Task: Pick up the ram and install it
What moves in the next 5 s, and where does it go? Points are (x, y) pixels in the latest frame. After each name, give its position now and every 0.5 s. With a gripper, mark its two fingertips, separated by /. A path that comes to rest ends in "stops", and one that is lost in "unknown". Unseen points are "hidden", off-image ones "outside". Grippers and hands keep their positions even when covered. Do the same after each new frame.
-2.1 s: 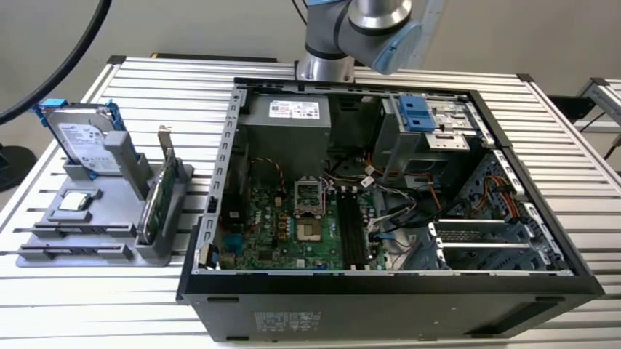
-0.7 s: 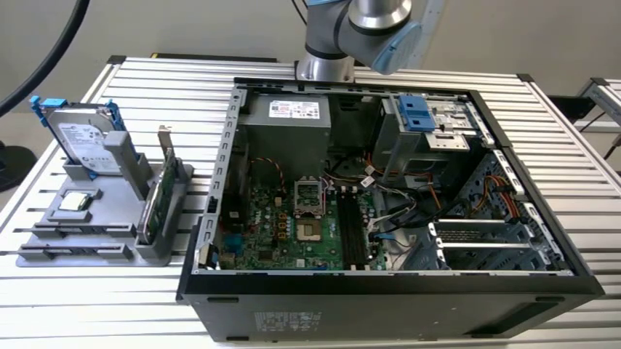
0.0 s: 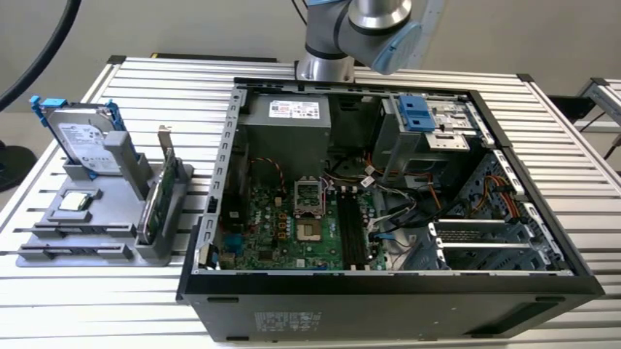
gripper: outside outside outside outside outside outside outside outside stops

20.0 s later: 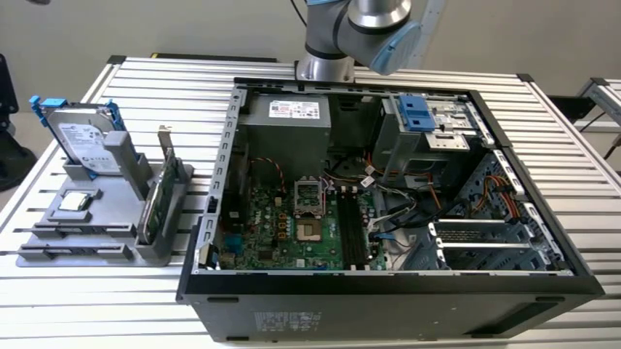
gripper: outside/(27, 132) outside/(28, 133) outside/(28, 133) outside/(29, 134) outside/(29, 135) outside/(29, 135) outside/(31, 137) outside/(33, 141) outside/(36, 146) outside/(37, 149) (1, 212)/(38, 153)

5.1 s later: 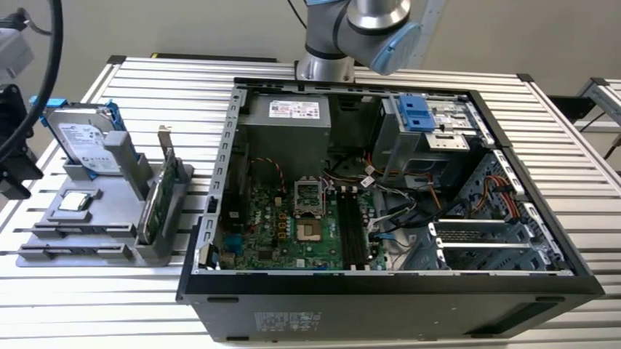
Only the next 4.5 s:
gripper: (2, 213)/(39, 154) (6, 218)/(41, 160) (9, 221)/(44, 163) (11, 223)/(45, 165) (13, 225)/(47, 167) (14, 226)/(48, 168) (16, 227)/(49, 170) (17, 229)/(50, 171) (20, 231)/(52, 174) (23, 234)/(54, 177)

